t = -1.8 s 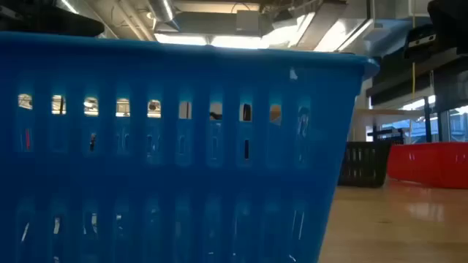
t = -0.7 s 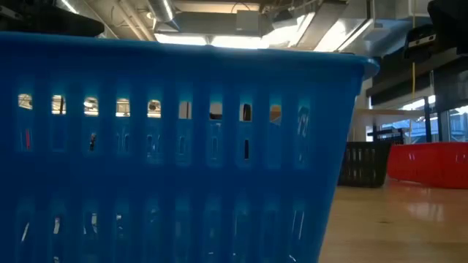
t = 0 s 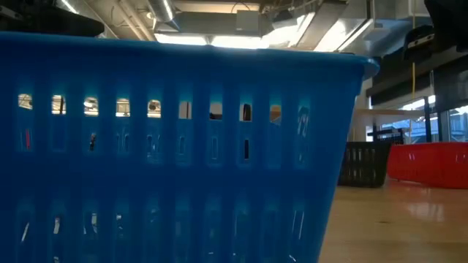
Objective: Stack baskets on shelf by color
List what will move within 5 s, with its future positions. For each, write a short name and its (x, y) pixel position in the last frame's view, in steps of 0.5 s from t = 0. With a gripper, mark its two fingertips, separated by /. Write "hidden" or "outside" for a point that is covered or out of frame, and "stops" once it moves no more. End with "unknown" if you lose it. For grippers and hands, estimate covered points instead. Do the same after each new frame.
red plastic basket: (434, 165) (434, 165) (434, 165) (434, 165) (434, 165) (434, 165) (434, 165) (436, 165) (430, 126) (414, 66) (396, 57)
robot's left gripper: (104, 23)/(104, 23) (104, 23)/(104, 23) (104, 23)/(104, 23) (104, 23)/(104, 23) (104, 21)/(104, 21) (104, 21)/(104, 21) (104, 21)/(104, 21) (105, 21)/(105, 21) (101, 3)/(101, 3) outside outside
robot's right gripper: outside (374, 3)/(374, 3) (408, 11)/(408, 11) (451, 13)/(456, 16) (419, 53)/(438, 55) (404, 119)/(426, 124) (416, 146)/(439, 150) (433, 169)/(446, 171) (419, 140)/(420, 140) (393, 54)/(393, 54) (361, 53)/(361, 53)

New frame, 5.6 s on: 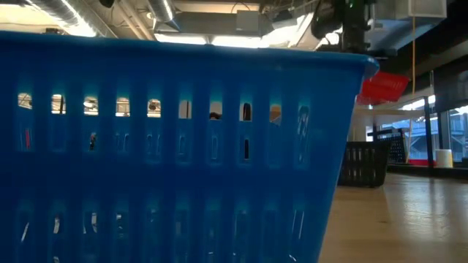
red plastic basket: (376, 87) (378, 90) (380, 93) stops
robot's right gripper: (353, 89)/(353, 89) (355, 96)/(356, 96) (355, 96)/(359, 96) (334, 53)/(338, 54) outside/(322, 3) outside (346, 93)/(350, 95) (346, 134)/(349, 135) (350, 148)/(353, 149) (348, 149)/(350, 150) (346, 162)/(349, 162)

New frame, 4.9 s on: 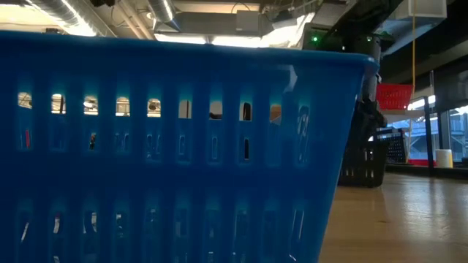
black plastic basket: (353, 164) (340, 135) (310, 38) hidden hidden hidden hidden hidden hidden hidden hidden
robot's left gripper: (117, 1)/outside outside outside outside outside outside outside outside outside outside outside
robot's right gripper: (347, 160)/(350, 161) (347, 137)/(347, 137) (330, 47)/(330, 47) (331, 63)/(331, 63) (334, 76)/(334, 76) (333, 88)/(334, 88) (334, 89)/(339, 89) (276, 60)/(280, 62) (286, 89)/(290, 91) (290, 93)/(294, 94) (278, 67)/(282, 69)

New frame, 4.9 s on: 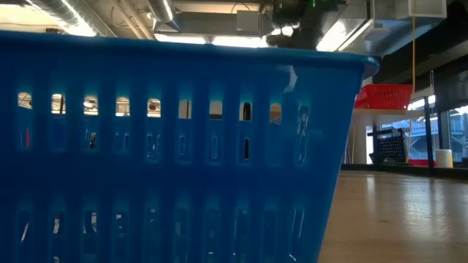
blue plastic basket: hidden hidden hidden hidden hidden hidden (190, 85) (213, 23) (230, 32) stops
robot's left gripper: outside (152, 1)/outside (146, 43)/(139, 36) (150, 101)/(142, 97) (147, 147)/(138, 146) (144, 144)/(143, 144) (169, 62)/(169, 62) (210, 14)/(210, 14) (221, 33)/(221, 33) stops
robot's right gripper: (285, 83)/(289, 85) outside outside outside outside outside outside outside outside (258, 9)/(257, 12) (254, 28)/(252, 29)

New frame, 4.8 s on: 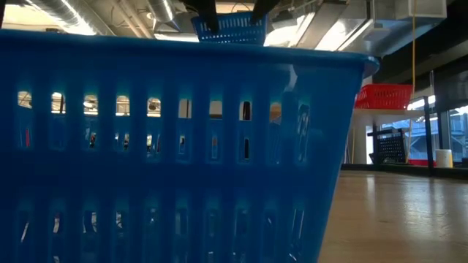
blue plastic basket: (230, 33) (231, 33) (238, 37) (270, 49) (281, 57) hidden hidden hidden hidden hidden hidden
robot's left gripper: (221, 30)/(221, 30) (222, 29)/(222, 29) (222, 27)/(222, 26) outside outside outside outside outside outside outside (95, 33)/(98, 29)
robot's right gripper: (255, 25)/(253, 27) (253, 28)/(253, 28) (260, 31)/(260, 31) (270, 41)/(270, 41) (273, 51)/(273, 51) (265, 55)/(265, 55) (264, 68)/(265, 68) (260, 74)/(264, 75) (249, 54)/(255, 56) outside outside

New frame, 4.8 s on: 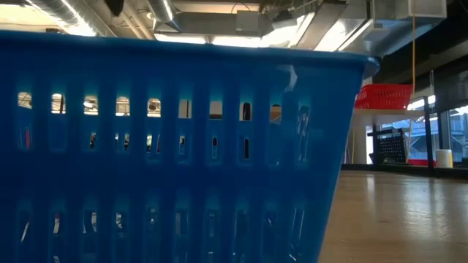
red plastic basket: (35, 157) (35, 157) (35, 157) (35, 157) (32, 141) (35, 155) (35, 155) (35, 155) (49, 144) (83, 118) (117, 92)
robot's left gripper: (121, 15)/(124, 11) (87, 62)/(91, 58) (68, 110)/(72, 107) (67, 127)/(71, 125) (62, 145)/(66, 143) (65, 130)/(69, 128) (60, 130)/(64, 128) (41, 144)/(45, 144) (51, 135)/(54, 134) (44, 151)/(46, 151) (97, 98)/(97, 98)

